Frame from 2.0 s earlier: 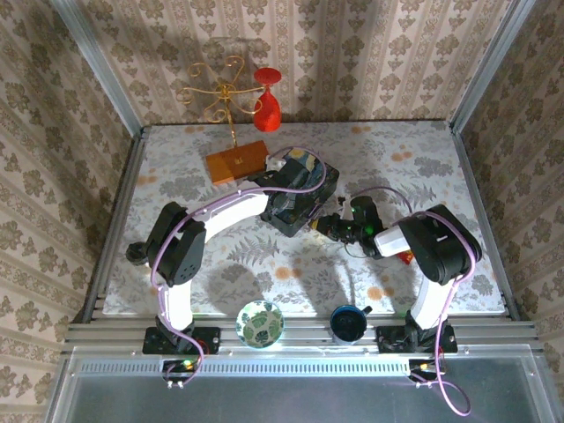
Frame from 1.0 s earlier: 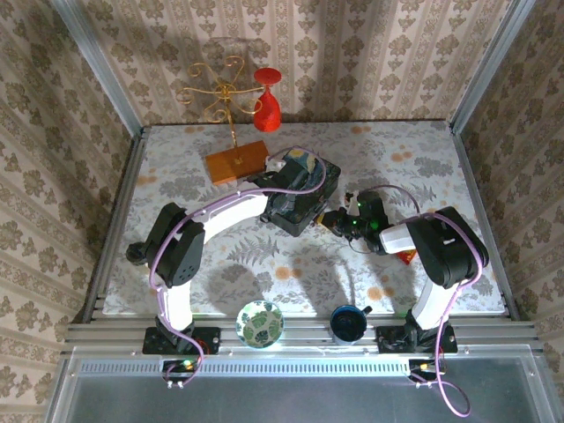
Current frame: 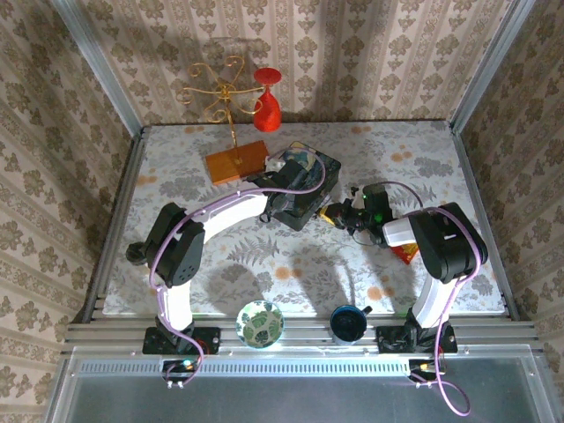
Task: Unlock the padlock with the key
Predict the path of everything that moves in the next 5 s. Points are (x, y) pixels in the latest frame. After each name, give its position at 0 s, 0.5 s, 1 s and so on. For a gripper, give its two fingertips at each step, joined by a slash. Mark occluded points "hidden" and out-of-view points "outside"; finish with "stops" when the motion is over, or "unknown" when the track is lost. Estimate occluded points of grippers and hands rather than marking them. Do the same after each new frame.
small brass padlock with key: (323, 209) (325, 207) (327, 205) (328, 202) (332, 200) (335, 203) (339, 209) (341, 211) (344, 210) (347, 211) (348, 217)
robot's left gripper: (250, 190)/(280, 194) (250, 190)/(280, 194) (250, 190)/(280, 194) (250, 190)/(280, 195) (256, 187)/(287, 194) (260, 188)/(289, 197) (296, 181)/(322, 197) (300, 194)/(318, 208) (304, 198)/(316, 207) (303, 198)/(315, 206) (294, 201)/(310, 211)
robot's right gripper: (323, 212)/(323, 213) (326, 211)/(326, 211) (327, 208)/(328, 209) (330, 205)/(330, 205) (333, 204)/(333, 204) (332, 200)/(332, 200) (335, 209)/(335, 209) (337, 211)/(337, 212) (344, 209)/(345, 209) (347, 211)/(347, 211) (348, 220)/(349, 220)

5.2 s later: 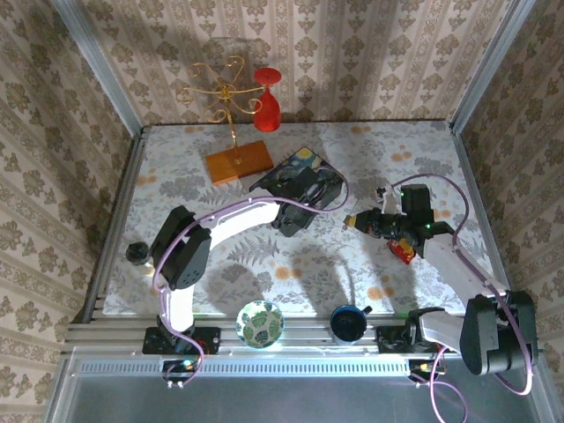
Starry Night painted box: (297, 190) (288, 195) (286, 197) (286, 197) (287, 197) (290, 196) stops
small brass padlock with key: (348, 220) (351, 225) (355, 228) (354, 230) (359, 222) (366, 216) (366, 216) (360, 213) stops
robot's left gripper: (288, 205)/(305, 216) (262, 212)/(286, 227) (234, 208)/(265, 219) (237, 219)/(268, 219) (240, 202)/(268, 195) (248, 187)/(276, 182) (242, 186)/(271, 181) (231, 192)/(261, 186) (218, 197)/(249, 191) (193, 211)/(225, 207) (158, 209)/(192, 203)
robot's right gripper: (352, 222)/(352, 222) (354, 225)/(355, 225) (356, 229)/(357, 229) (355, 234)/(356, 234) (360, 219)/(360, 219) (370, 215)/(371, 215) (367, 218)/(367, 218) (357, 216)/(367, 215) (351, 207)/(363, 208) (362, 214)/(393, 217) (381, 203)/(414, 208)

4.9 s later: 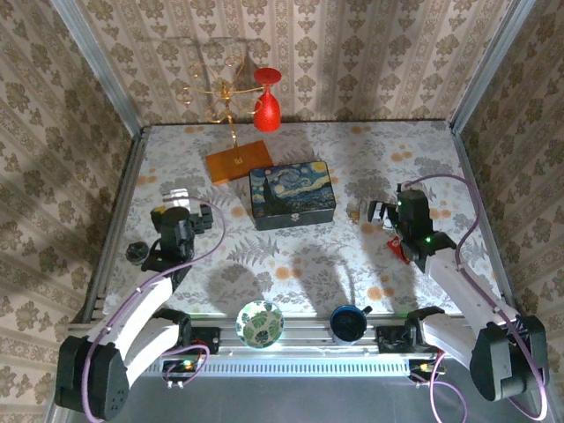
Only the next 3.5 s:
robot's left gripper: (166, 207)/(200, 202) (156, 205)/(189, 202) (174, 198)/(204, 201) stops
robot's right gripper: (377, 205)/(409, 210) (384, 196)/(418, 200) (387, 196)/(421, 199) (384, 197)/(418, 200) (381, 201)/(413, 203) (387, 194)/(418, 198) (377, 194)/(407, 194) (376, 194)/(406, 195)

